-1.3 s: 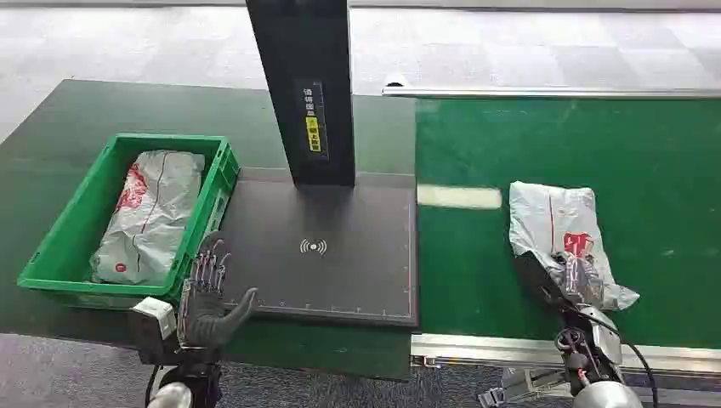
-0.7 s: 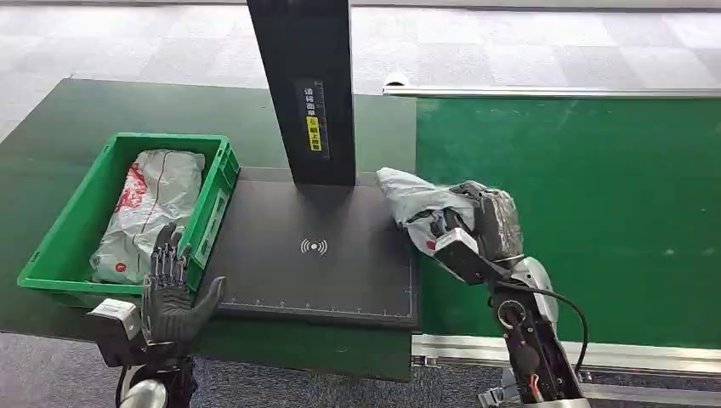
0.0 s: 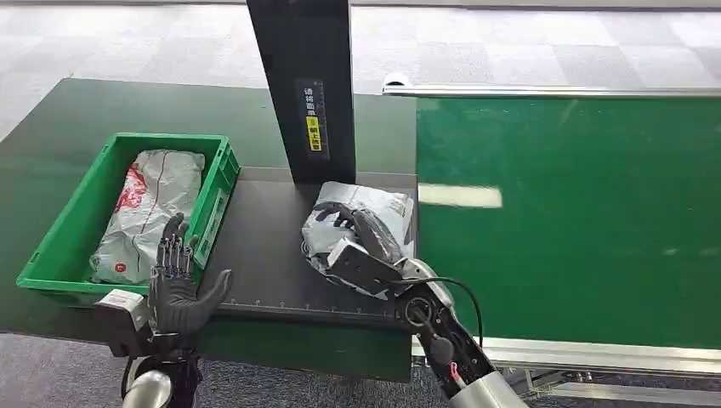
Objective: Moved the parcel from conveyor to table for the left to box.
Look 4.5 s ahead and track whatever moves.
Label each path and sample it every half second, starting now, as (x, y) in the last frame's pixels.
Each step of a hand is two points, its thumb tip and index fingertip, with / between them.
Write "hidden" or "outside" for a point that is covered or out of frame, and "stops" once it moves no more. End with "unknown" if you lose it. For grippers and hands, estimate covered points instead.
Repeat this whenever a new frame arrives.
white plastic parcel with red print: (358, 237) (353, 248) (350, 260) (353, 265) (347, 265) (283, 236) (132, 197) (75, 216) (76, 220) (81, 220)
left robot hand: (229, 271)/(180, 214) (265, 272)/(236, 213) (307, 274)/(299, 211) (351, 272)/(343, 222) (344, 259)/(333, 231) (262, 226)/(249, 195) (123, 184)/(96, 165) (78, 202)/(53, 190) (105, 209)/(54, 175) (132, 212)/(57, 158)
right robot hand: (328, 254)/(315, 207) (354, 257)/(370, 182) (399, 254)/(436, 160) (407, 250)/(449, 158) (415, 246)/(460, 159) (427, 249)/(477, 168) (439, 269)/(494, 191) (440, 276)/(494, 199) (441, 277)/(496, 203) (443, 278)/(499, 205)

